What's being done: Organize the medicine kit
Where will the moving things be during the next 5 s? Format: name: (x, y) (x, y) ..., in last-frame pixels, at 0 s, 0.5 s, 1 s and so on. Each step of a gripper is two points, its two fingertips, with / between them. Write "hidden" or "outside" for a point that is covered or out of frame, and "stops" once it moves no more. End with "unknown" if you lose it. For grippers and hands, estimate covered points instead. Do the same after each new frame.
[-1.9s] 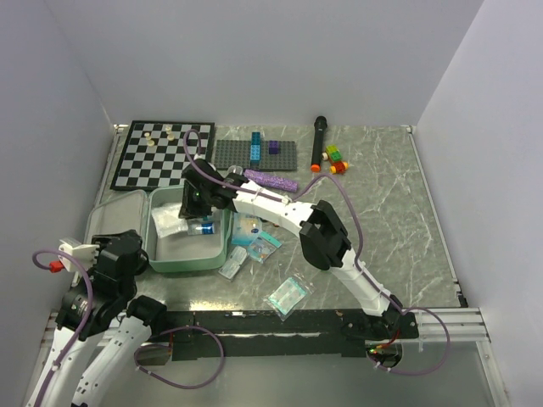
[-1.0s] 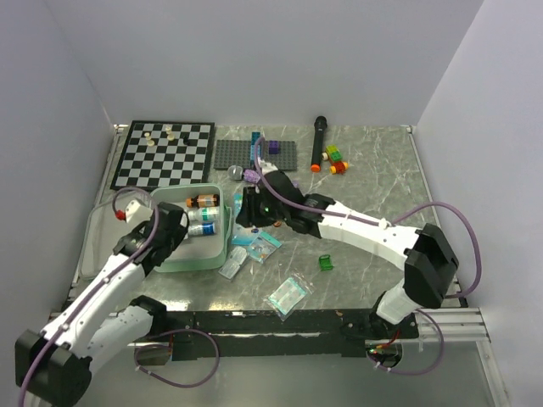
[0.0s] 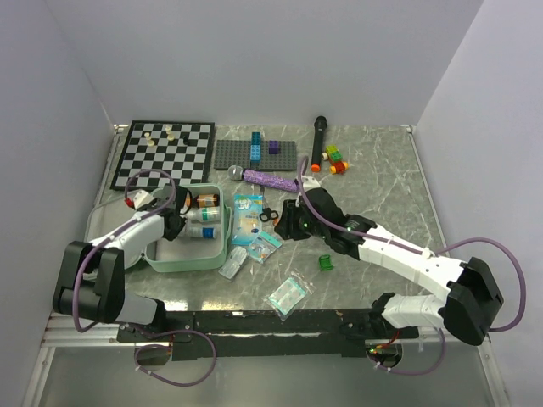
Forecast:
robot's left gripper: (171, 232)/(174, 229) (172, 219)/(176, 214) (173, 211)/(180, 203) (207, 233)/(208, 233) (208, 245)/(208, 245) (212, 236)/(212, 236) (211, 226)/(211, 226) (201, 216)/(204, 214) (183, 216)/(191, 211) (178, 222)/(190, 213) (178, 225)/(190, 216)
robot's right gripper: (275, 228)/(285, 227) (276, 229)/(285, 228) (272, 231)/(282, 228) (266, 236)/(274, 233) (275, 243)/(284, 239) (281, 236)/(289, 233) (283, 235)/(298, 230) (266, 230)/(288, 226) (286, 196)/(313, 195) (251, 201)/(266, 200) (238, 215)/(251, 214)

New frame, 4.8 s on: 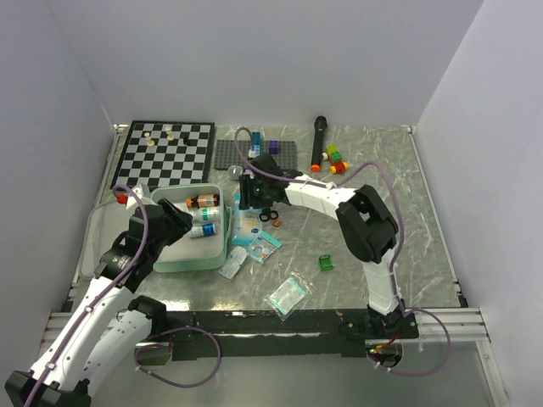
large blue packet: (248, 220) (248, 218) (255, 216) (224, 224) (196, 229) (182, 235) (182, 247) (186, 247) (188, 246) stops
small bandage bag with teal header: (264, 247) (264, 247) (267, 252) (269, 258) (271, 263) stops
small black scissors: (266, 209) (267, 209) (274, 208) (277, 206) (279, 205) (279, 205) (279, 205) (279, 205) hidden (279, 205) (279, 205)
robot's left gripper: (177, 224)/(190, 216) (178, 225)/(190, 217) (175, 223)/(187, 214) (164, 220)/(175, 210) (135, 206)/(145, 194) (126, 218)/(134, 205) (132, 219)/(140, 206) (136, 220)/(144, 208) (143, 221)/(152, 208) (151, 223)/(160, 211) (153, 225)/(162, 213)
robot's right gripper: (240, 208)/(253, 207) (244, 217)/(253, 215) (257, 212)/(257, 212) (224, 205)/(225, 204) (191, 225)/(191, 223) (179, 239)/(179, 237) (189, 256)/(186, 239) (177, 239)/(178, 229) (187, 230)/(187, 229) (197, 258)/(197, 258) (197, 260)/(198, 260)

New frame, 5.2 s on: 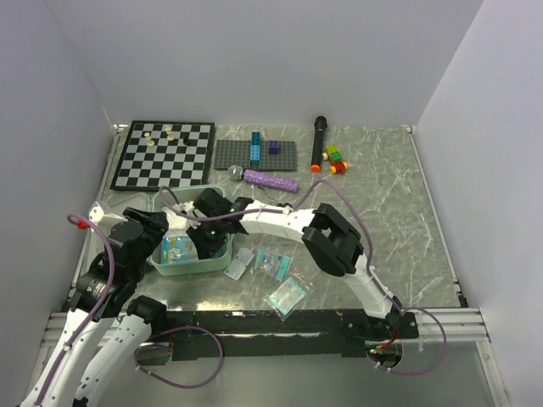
clear bag of blue and white wipes: (239, 264) (239, 264) (239, 264) (240, 263) (244, 263) (246, 264) (248, 259) (252, 247) (256, 235) (256, 252) (252, 257)
robot's left gripper: (153, 225)/(162, 213) (154, 223)/(163, 211) (160, 224)/(169, 213) (161, 227)/(170, 215) (162, 227)/(171, 215) (165, 225)/(174, 214) (166, 227)/(174, 216) (167, 227)/(176, 215) (212, 213)/(224, 204) (232, 210)/(239, 220) (249, 230)/(254, 246)
robot's right gripper: (200, 261)/(202, 258) (214, 222)/(219, 217) (246, 260)/(251, 256) (234, 258)/(245, 251) (253, 253)/(253, 253) (248, 253)/(264, 244) (254, 254)/(256, 253) (263, 229)/(263, 229) (270, 222)/(270, 222) (269, 234)/(269, 234) (266, 241)/(266, 241)

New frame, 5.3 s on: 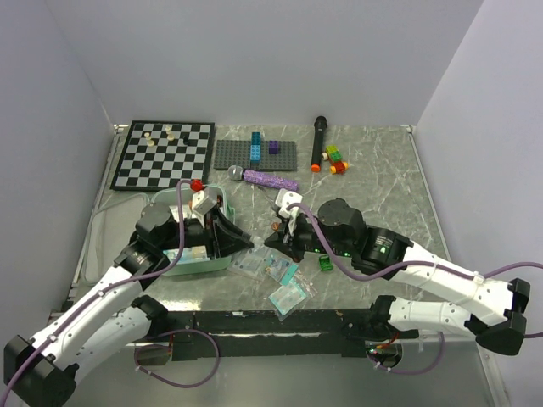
clear bag of blue and white wipes: (250, 259) (247, 234) (241, 219) (241, 215) (240, 215) (236, 215) (233, 213) (235, 210) (269, 203) (270, 196) (266, 205)
robot's left gripper: (252, 239)/(253, 243) (244, 226)/(244, 226) (237, 218)/(237, 218) (237, 218)/(237, 218) (241, 220)/(241, 220) (235, 217)/(235, 217) (235, 218)/(235, 218) (220, 203)/(238, 229) (215, 206)/(236, 218) (243, 215)/(247, 217) (258, 205)/(258, 210)
robot's right gripper: (264, 242)/(264, 242) (261, 236)/(276, 212) (263, 222)/(269, 218) (254, 205)/(254, 213) (238, 206)/(242, 215) (238, 211)/(243, 221) (233, 212)/(234, 215) (242, 206)/(242, 206) (274, 212)/(274, 212) (278, 206)/(278, 206) (273, 219)/(273, 219)

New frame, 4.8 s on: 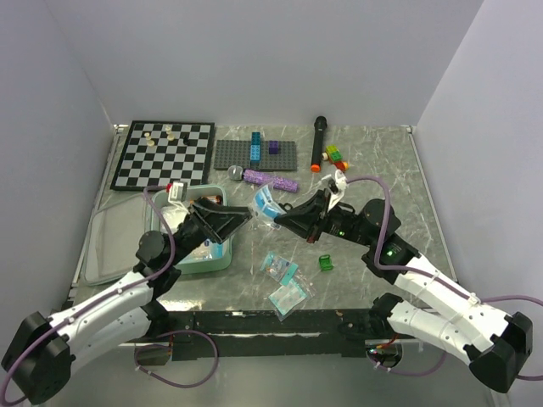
clear bag of blue and white wipes: (266, 205) (266, 206) (261, 209) (211, 181) (192, 203) (189, 220) (189, 220) (190, 220) (188, 223) (185, 227) (182, 230)
robot's left gripper: (251, 208)/(251, 213) (262, 208)/(262, 212) (256, 208)/(256, 209) (212, 173)/(212, 173) (184, 208)/(184, 208) (182, 211)/(182, 211) (175, 209)/(182, 207) (159, 193)/(173, 187) (209, 210)/(221, 207) (201, 210)/(213, 207) (186, 217)/(199, 213)
robot's right gripper: (274, 216)/(274, 216) (273, 220)/(273, 220) (268, 230)/(275, 215) (273, 227)/(289, 211) (276, 237)/(291, 222) (276, 243)/(291, 228) stops

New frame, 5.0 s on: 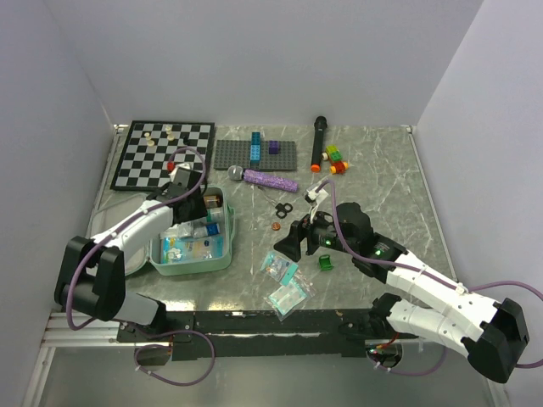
small bandage bag with teal header: (280, 269) (280, 269) (280, 269) (275, 269) (270, 270) (268, 271) (268, 271) (269, 267) (240, 256) (207, 244) (190, 253)
robot's left gripper: (188, 216)/(201, 212) (173, 221)/(185, 216) (193, 193)/(206, 189) (186, 212)/(197, 206) (180, 212)/(192, 206) (171, 210)/(184, 204) (170, 213)/(183, 207) (171, 214)/(183, 208) (156, 210)/(170, 202) (143, 213)/(157, 204) (142, 215)/(156, 206)
robot's right gripper: (274, 245)/(289, 231) (274, 246)/(289, 231) (270, 256)/(287, 244) (270, 272)/(287, 260) (269, 263)/(274, 260) (263, 251)/(269, 246) (265, 266)/(272, 260) (266, 265)/(267, 264) (238, 212)/(239, 211) (202, 228)/(203, 227) (186, 252)/(188, 250)

